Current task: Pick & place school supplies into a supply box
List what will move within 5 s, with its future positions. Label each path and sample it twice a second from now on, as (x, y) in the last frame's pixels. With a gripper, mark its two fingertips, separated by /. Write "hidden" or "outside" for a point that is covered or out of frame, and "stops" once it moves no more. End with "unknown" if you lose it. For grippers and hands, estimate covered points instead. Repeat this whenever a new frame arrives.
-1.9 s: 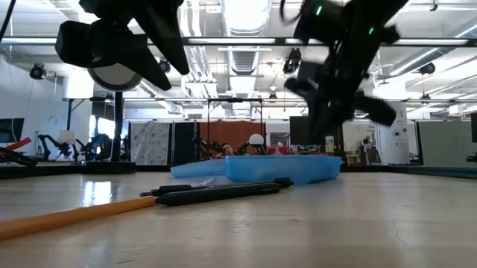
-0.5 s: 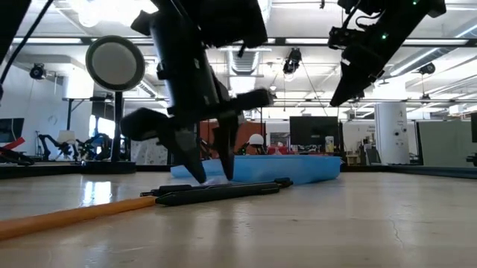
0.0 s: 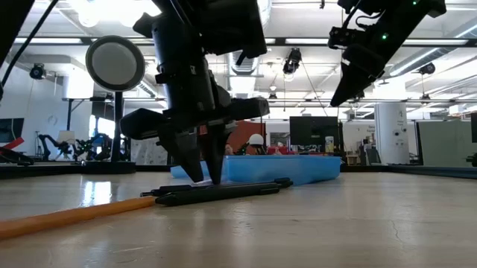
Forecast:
white eraser: (203, 183) (182, 171) (250, 102) hidden hidden hidden hidden hidden hidden hidden hidden
orange pencil: (69, 217) (69, 217) (69, 217) (69, 217) (69, 217) (69, 217) (69, 217) (69, 217) (65, 214) (61, 207) (62, 199)
robot's left gripper: (197, 191)/(209, 191) (190, 167)/(191, 167) (253, 106)/(254, 105) (283, 148)/(285, 147) (267, 125)/(280, 120) (208, 103)/(225, 97) (119, 123)/(147, 115) (72, 210)/(105, 208) (66, 229)/(78, 231) (91, 207)/(91, 207) (77, 184)/(77, 184)
robot's right gripper: (332, 105)/(335, 104) (340, 83)/(346, 85) (359, 85)/(361, 91) (358, 84)/(360, 91) (358, 94)/(359, 99) (361, 98)/(357, 104) (334, 98)/(331, 105) (328, 99)/(328, 105) (327, 98)/(328, 105) (324, 97)/(326, 104) (327, 71)/(326, 88)

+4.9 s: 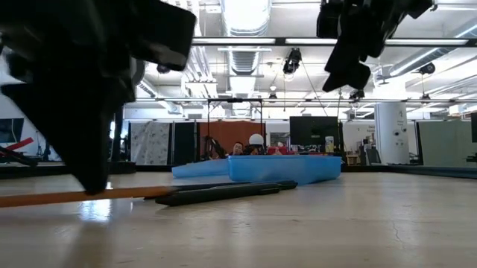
orange pencil: (64, 197) (55, 208) (49, 214) (49, 214) (49, 214) (132, 207) (233, 199) (239, 203) (243, 207) stops
robot's left gripper: (92, 187)/(92, 187) (137, 144)/(137, 144) outside (9, 202)/outside (29, 247)/(2, 262) (154, 228)/(154, 228) (271, 202)/(271, 202) (284, 195)/(285, 195) (272, 163)/(280, 160) (113, 163)/(117, 162) (89, 167)/(94, 167)
robot's right gripper: (327, 71)/(325, 88) (360, 74)/(361, 95) (373, 75)/(375, 96) (372, 78)/(374, 99) (372, 78)/(374, 99) (366, 55)/(370, 76) (397, 71)/(400, 88) (414, 58)/(411, 83) (421, 60)/(418, 89) (437, 122)/(432, 128) (401, 151)/(401, 151)

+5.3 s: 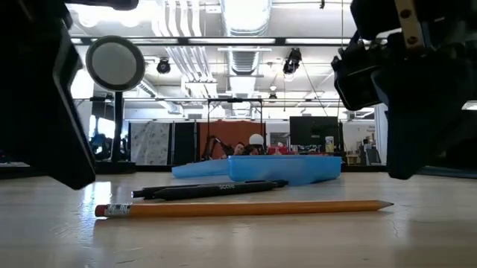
orange pencil: (244, 208) (244, 208) (244, 208) (244, 208) (244, 208) (244, 208) (244, 208) (246, 196) (250, 179) (250, 179) (252, 176)
robot's left gripper: (87, 171)/(84, 177) (108, 150)/(96, 154) (133, 172)/(127, 178) (124, 198)/(117, 206) (128, 202)/(122, 210) (128, 203)/(123, 212) (128, 204)/(124, 212) (129, 203)/(124, 212) (134, 202)/(129, 210) (144, 185)/(139, 190) (144, 188)/(143, 188)
robot's right gripper: (393, 171)/(393, 171) (391, 160)/(391, 160) (387, 156)/(387, 156) (382, 154)/(384, 156) (381, 173)/(386, 180) (374, 181)/(380, 189) (370, 181)/(375, 189) (373, 190)/(379, 197) (374, 196)/(380, 203) stops

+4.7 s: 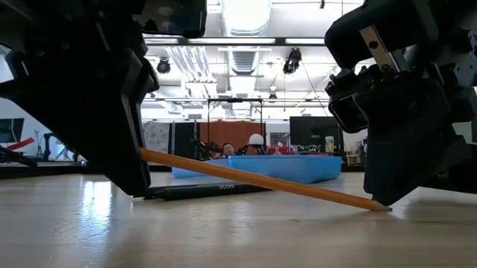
orange pencil: (250, 179) (253, 173) (266, 137) (278, 131) (284, 148) (288, 147) hidden hidden hidden hidden hidden
black click pen: (230, 186) (230, 186) (230, 186) (230, 186) (230, 186) (230, 186) (230, 186) (230, 186) (230, 186) (230, 186) (239, 178)
robot's left gripper: (142, 187)/(140, 189) (148, 187)/(148, 187) (187, 146)/(187, 146) (255, 140)/(256, 140) (258, 150)/(258, 150) (266, 151)/(267, 151) (252, 144)/(262, 142) (224, 139)/(232, 138) (191, 162)/(199, 164) (181, 174)/(188, 176) (179, 198)/(187, 201)
robot's right gripper: (375, 196)/(380, 203) (354, 166)/(359, 174) (344, 41)/(346, 47) (368, 38)/(370, 43) (376, 51)/(378, 55) (380, 63)/(382, 67) (374, 64)/(377, 69) (371, 87)/(373, 92) (369, 106)/(371, 109) (355, 121)/(357, 123) (350, 123)/(352, 126)

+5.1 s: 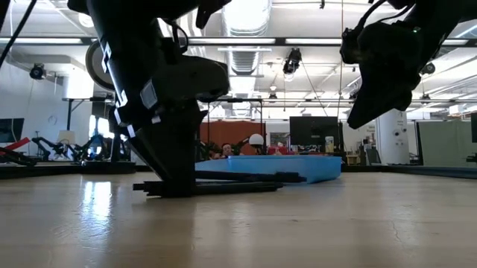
black click pen: (207, 186) (208, 186) (201, 188) (199, 188) (198, 188) (197, 188) (198, 188) (206, 181) (238, 158) (270, 136) hidden
black click pen: (241, 176) (244, 181) (239, 185) (237, 185) (237, 185) (237, 185) (241, 186) (256, 188) stops
black pen with white logo: (213, 190) (222, 192) (228, 192) stops
robot's left gripper: (176, 202)/(184, 204) (189, 184)/(194, 184) (181, 173)/(183, 173) (164, 181)/(172, 181) (176, 172)/(183, 172) (173, 191)/(178, 193) (173, 205)/(174, 207) (195, 182)/(195, 182) (261, 119)/(262, 118) (266, 138)/(267, 138) (260, 154)/(265, 152)
robot's right gripper: (350, 123)/(352, 126) (350, 124)/(352, 126) (351, 123)/(352, 126) (351, 123)/(352, 126) (351, 123)/(352, 126) (352, 125)/(353, 128) (354, 128)/(355, 130) (341, 91)/(344, 95) (347, 75)/(349, 79) (356, 80)/(358, 84) (360, 87)/(362, 91)

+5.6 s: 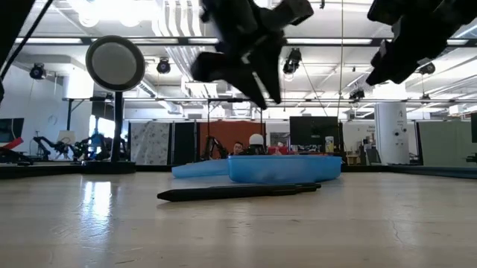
black click pen: (256, 188) (256, 188) (256, 188) (260, 183) (280, 160) (300, 137) (315, 124) (308, 147) hidden hidden hidden
robot's left gripper: (267, 107)/(278, 102) (226, 97)/(242, 89) (187, 96)/(206, 85) (165, 104)/(185, 93) (164, 109)/(183, 99) (168, 109)/(187, 100) (175, 110)/(193, 102) (189, 110)/(207, 102) (190, 118)/(207, 111) (210, 148)/(220, 147) (222, 166)/(229, 168)
robot's right gripper: (371, 78)/(368, 83) (395, 87)/(383, 99) (345, 147)/(314, 147) (309, 190)/(290, 184) (325, 199)/(313, 195) (327, 194)/(324, 193) (313, 90)/(311, 90) (309, 139)/(308, 138) (309, 145)/(300, 139) (322, 83)/(315, 79) (338, 89)/(331, 86)

